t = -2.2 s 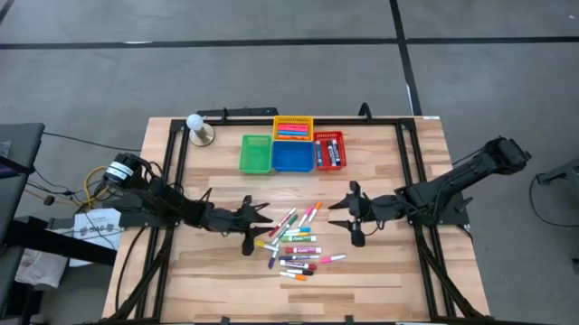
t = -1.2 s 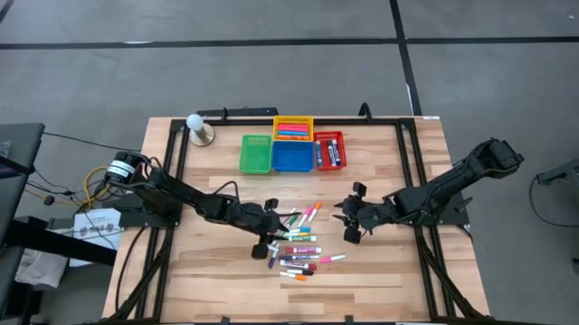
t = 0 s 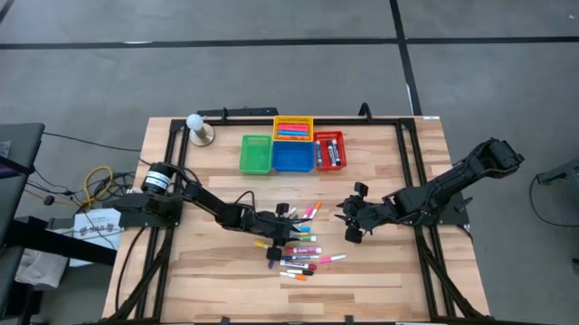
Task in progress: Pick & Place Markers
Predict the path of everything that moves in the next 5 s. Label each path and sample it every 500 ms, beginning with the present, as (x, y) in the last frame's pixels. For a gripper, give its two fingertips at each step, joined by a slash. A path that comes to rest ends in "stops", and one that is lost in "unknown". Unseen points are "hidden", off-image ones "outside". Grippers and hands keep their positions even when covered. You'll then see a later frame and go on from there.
thick green Expo marker: (299, 238) (299, 238) (298, 236) (298, 234) (298, 233) (298, 231) (303, 221) (306, 213) (308, 207) stops
thin pink-capped marker: (305, 217) (305, 217) (302, 212) (300, 208) stops
thin blue-capped marker: (298, 230) (297, 227) (295, 223) (294, 220) stops
thin yellow-capped marker: (297, 234) (296, 232) (295, 229) (293, 226) stops
thin green marker: (285, 229) (282, 227) (278, 225) (274, 222) (270, 219) stops
robot's left gripper: (300, 233)/(299, 239) (299, 236)/(298, 242) (297, 235)/(296, 240) (294, 234)/(293, 240) (293, 231)/(292, 237) (298, 230)/(298, 235) (305, 219)/(305, 224) (306, 195)/(307, 200) (309, 185)/(310, 189) (310, 202)/(310, 208) (310, 202)/(310, 208)
robot's right gripper: (335, 215)/(337, 207) (335, 215)/(337, 207) (335, 215)/(337, 207) (335, 215)/(337, 207) (335, 215)/(337, 207) (336, 215)/(337, 207) (336, 215)/(337, 207) (336, 215)/(337, 207) (326, 213)/(328, 205) (316, 204)/(318, 197) (315, 207)/(315, 199)

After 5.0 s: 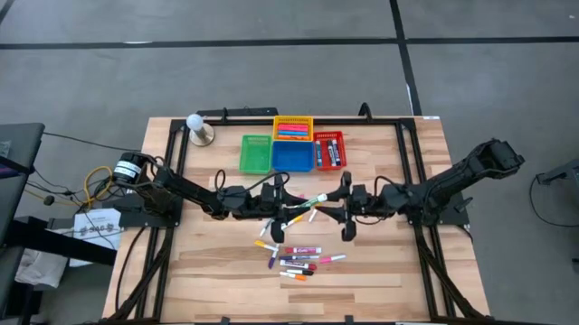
thick green Expo marker: (308, 203) (308, 203) (308, 203) (308, 204) (308, 203) (308, 198) (312, 182) (322, 161) (329, 145) (330, 151) (329, 153)
robot's left gripper: (310, 202)/(310, 208) (310, 202)/(310, 207) (310, 202)/(310, 207) (310, 202)/(310, 208) (310, 199)/(311, 210) (308, 193)/(311, 206) (301, 201)/(302, 216) (278, 208)/(278, 222) stops
robot's right gripper: (315, 207)/(315, 199) (315, 209)/(315, 194) (314, 204)/(314, 191) (315, 205)/(314, 201) (315, 204)/(314, 199) (313, 202)/(313, 197) (313, 179)/(314, 176) (326, 143)/(328, 141) (331, 139)/(334, 137) (329, 147)/(332, 145) (327, 148)/(334, 143)

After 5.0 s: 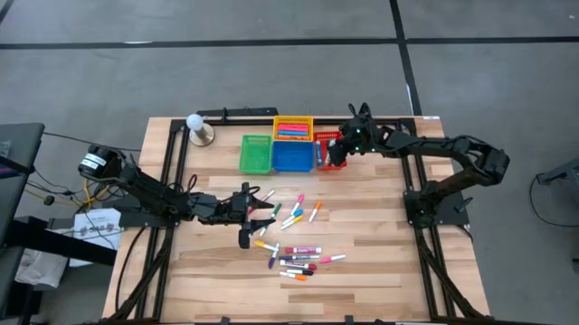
robot's right gripper: (327, 148)/(334, 143) (320, 141)/(327, 134) (317, 185)/(317, 176) (331, 208)/(335, 194) (326, 226)/(327, 212) (317, 236)/(317, 226) (316, 241)/(315, 233) (315, 248)/(313, 238) (311, 255)/(309, 246) (312, 252)/(311, 243) (314, 245)/(313, 238)

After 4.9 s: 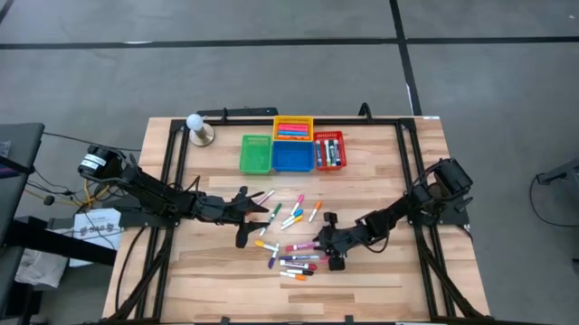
thick pink Expo marker: (303, 246) (303, 244) (299, 234) (302, 233) (308, 208) (318, 175) (325, 150) (330, 140) (330, 144) (330, 150) (331, 154)
robot's right gripper: (314, 245)/(314, 238) (314, 243)/(313, 239) (310, 237)/(310, 233) (315, 239)/(314, 233) (320, 202)/(323, 198) (325, 188)/(329, 185) (326, 157)/(330, 155) (331, 151)/(335, 150) (333, 151)/(337, 150) (332, 151)/(339, 148) (322, 166)/(330, 160)

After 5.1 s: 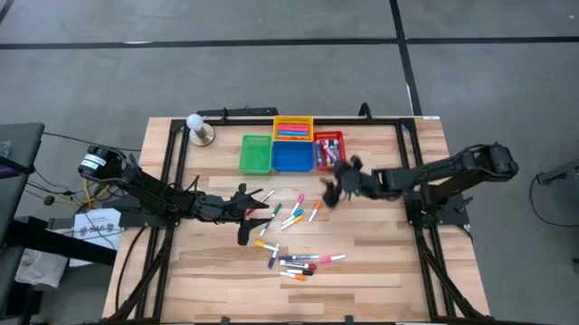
robot's left gripper: (270, 207)/(271, 219) (270, 207)/(271, 219) (271, 211)/(271, 222) (279, 248)/(275, 261) (289, 265)/(285, 278) (287, 257)/(284, 270) stops
robot's right gripper: (321, 178)/(327, 170) (328, 240)/(328, 231) (316, 250)/(315, 243) (312, 264)/(311, 257) (315, 266)/(314, 258) (310, 266)/(309, 259) (312, 270)/(312, 262) (314, 271)/(313, 263) stops

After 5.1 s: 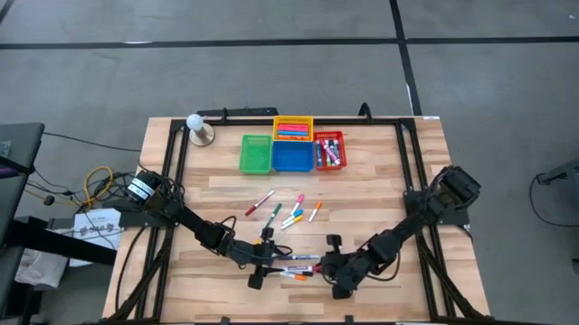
thick dark red Expo marker: (301, 269) (301, 269) (301, 269) (311, 226) (321, 187) (328, 165) (333, 148) stops
robot's left gripper: (287, 257)/(284, 270) (285, 256)/(283, 269) (273, 244)/(271, 257) (271, 238)/(270, 251) stops
robot's right gripper: (318, 271)/(317, 267) (318, 272)/(317, 268) (317, 271)/(317, 267) (320, 247)/(321, 243) (331, 192)/(334, 190) (339, 160)/(342, 158) (338, 159)/(341, 157) (336, 161)/(341, 158) (334, 161)/(341, 156) (333, 218)/(334, 211) (332, 258)/(332, 251)

